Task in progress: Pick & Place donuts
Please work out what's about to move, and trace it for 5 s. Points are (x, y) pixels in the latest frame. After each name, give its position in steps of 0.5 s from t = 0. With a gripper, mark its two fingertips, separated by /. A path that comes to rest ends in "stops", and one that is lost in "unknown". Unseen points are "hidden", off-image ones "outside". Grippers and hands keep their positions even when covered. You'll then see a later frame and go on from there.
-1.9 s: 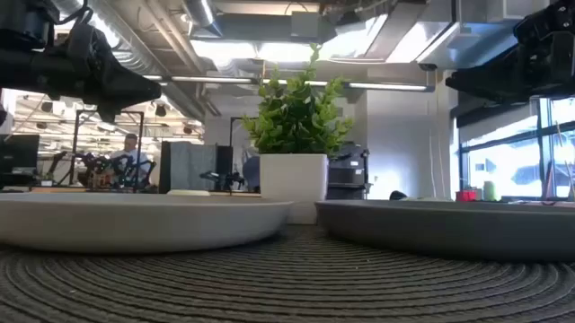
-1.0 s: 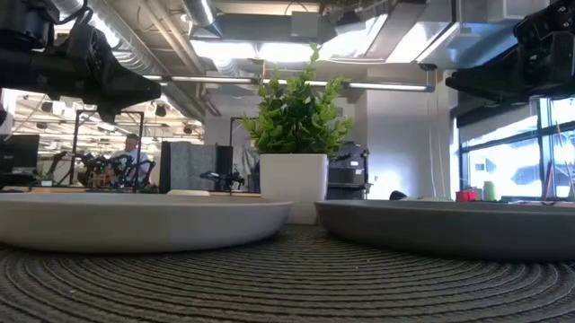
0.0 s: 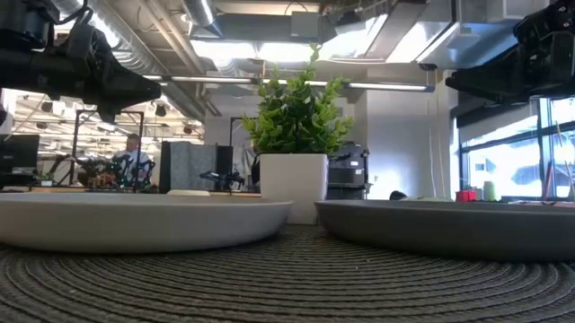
green iced donut: (432, 206) (432, 206) (432, 206) (432, 206) (432, 206) (432, 206) (432, 206) (432, 206) (432, 206) (426, 198) (421, 189)
robot's right gripper: (450, 78)/(445, 83) (450, 78)/(445, 83) (450, 78)/(445, 83) (450, 77)/(445, 84) (448, 77)/(444, 87) (446, 76)/(442, 93) (442, 64)/(440, 89) (423, 141)/(435, 155) (430, 196)/(442, 200) (434, 201)/(437, 201) (412, 134)/(412, 135)

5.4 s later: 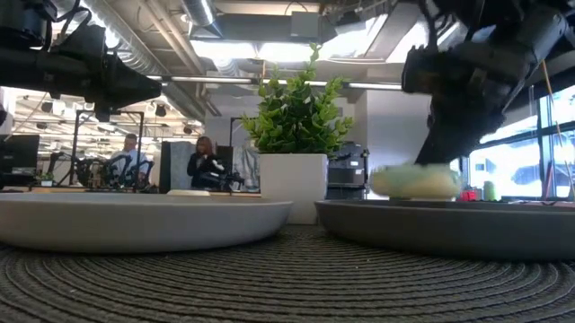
green iced donut: (416, 182) (419, 192) (422, 201) stops
pink iced donut: (550, 214) (550, 214) (550, 214) (550, 214) (550, 214) (550, 208) (526, 173) (513, 178) (524, 195) (526, 208) (523, 214)
robot's right gripper: (416, 176)/(416, 176) (420, 190)/(419, 191) (431, 160)/(429, 168) (546, 175)/(552, 178) (555, 207)/(562, 202) (563, 207)/(564, 207) (498, 133)/(498, 133) (498, 182)/(498, 182) (520, 196)/(516, 195) (529, 186)/(512, 181) (496, 78)/(485, 79)

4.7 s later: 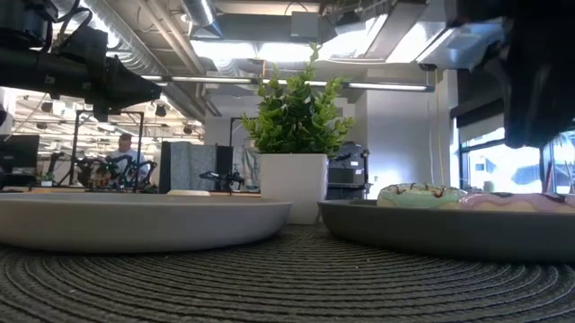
purple sprinkled donut: hidden hidden hidden hidden hidden hidden hidden hidden hidden (184, 169) (164, 154)
robot's left gripper: (160, 95)/(161, 91) (163, 103)/(164, 98) (183, 113)/(185, 110) (201, 120)/(202, 117) (199, 130)/(200, 123) (196, 148)/(197, 140) (197, 187)/(198, 184) (190, 205)/(191, 204) (198, 194)/(198, 194) (189, 146)/(189, 146) (171, 144)/(171, 144)
robot's right gripper: (534, 145)/(515, 144) (493, 70)/(484, 75) (450, 90)/(447, 94) (439, 111)/(438, 111) stops

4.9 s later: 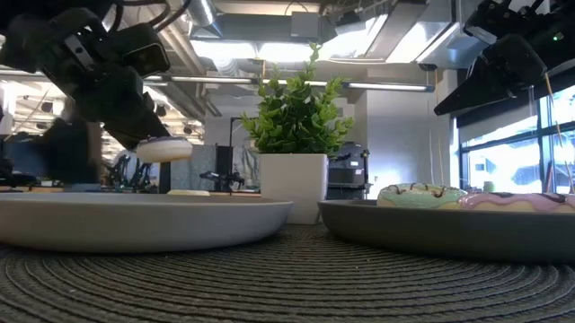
purple sprinkled donut: (164, 150) (164, 169) (163, 188) (163, 207) stops
robot's left gripper: (171, 142)/(171, 142) (177, 169)/(177, 169) (171, 197)/(171, 197) (173, 198)/(172, 197) (182, 185)/(175, 179) (94, 163)/(79, 154) (43, 190)/(20, 185) (37, 203)/(14, 200) (50, 199)/(30, 194) (52, 199)/(39, 196) (36, 217)/(27, 216)

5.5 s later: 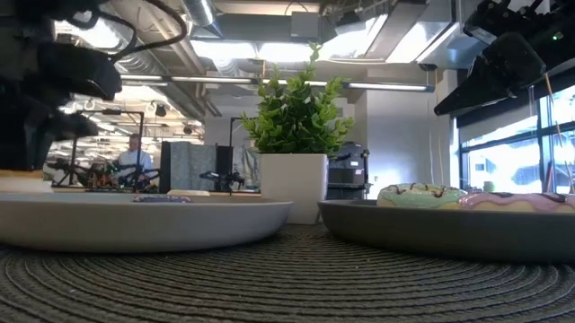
orange-topped donut: (18, 188) (61, 176) (82, 187) (97, 180) (100, 189) (99, 204) stops
robot's left gripper: (23, 186)/(22, 186) (78, 168)/(78, 168) (101, 184)/(100, 184) (107, 181)/(106, 181) (109, 194)/(109, 194) (120, 210)/(115, 210) (129, 208)/(115, 209) (119, 154)/(98, 147) outside outside outside

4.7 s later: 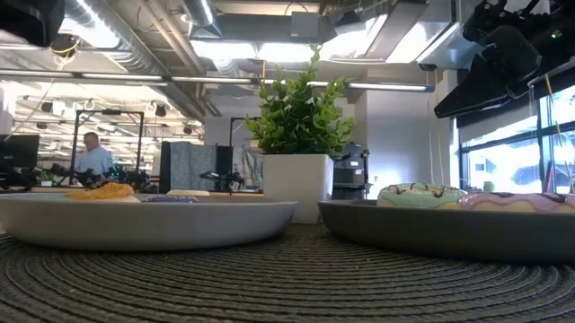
chocolate-topped donut: hidden hidden hidden hidden hidden hidden (180, 175) (176, 202) (178, 203) (178, 208) (178, 209)
robot's left gripper: outside outside outside outside (4, 119)/(4, 119) (191, 102)/(191, 102) (200, 158)/(200, 158) (198, 185)/(197, 185) (199, 185)/(197, 185) (203, 180)/(197, 176) (115, 134)/(105, 126)

